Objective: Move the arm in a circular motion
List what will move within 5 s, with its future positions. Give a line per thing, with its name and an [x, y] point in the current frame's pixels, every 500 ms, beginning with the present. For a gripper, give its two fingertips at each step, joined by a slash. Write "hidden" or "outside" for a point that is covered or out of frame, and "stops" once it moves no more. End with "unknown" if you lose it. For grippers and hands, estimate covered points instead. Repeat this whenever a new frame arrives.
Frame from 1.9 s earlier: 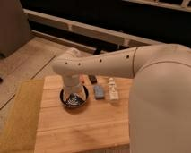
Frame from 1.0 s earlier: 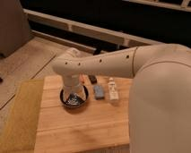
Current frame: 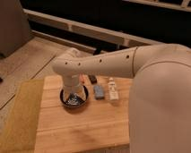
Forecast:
robot's right gripper: [66, 101]/[84, 99] [74, 92]/[91, 90] [87, 77]/[103, 76] [89, 73]/[105, 70] [78, 69]/[92, 63] [62, 73]/[76, 66] [56, 78]/[70, 71] [59, 89]/[74, 80] [71, 97]/[88, 91] [90, 84]/[107, 82] [100, 75]/[116, 72]

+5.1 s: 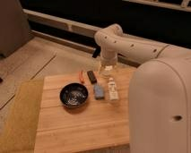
robot's right gripper: [99, 73]/[114, 70] [80, 70]/[94, 64] [61, 80]/[73, 70] [57, 91]/[71, 81] [71, 94]/[86, 85] [88, 88]/[104, 82] [97, 77]/[112, 71] [89, 69]/[104, 62] [70, 72]/[83, 64] [58, 84]/[72, 73] [59, 93]/[73, 82]

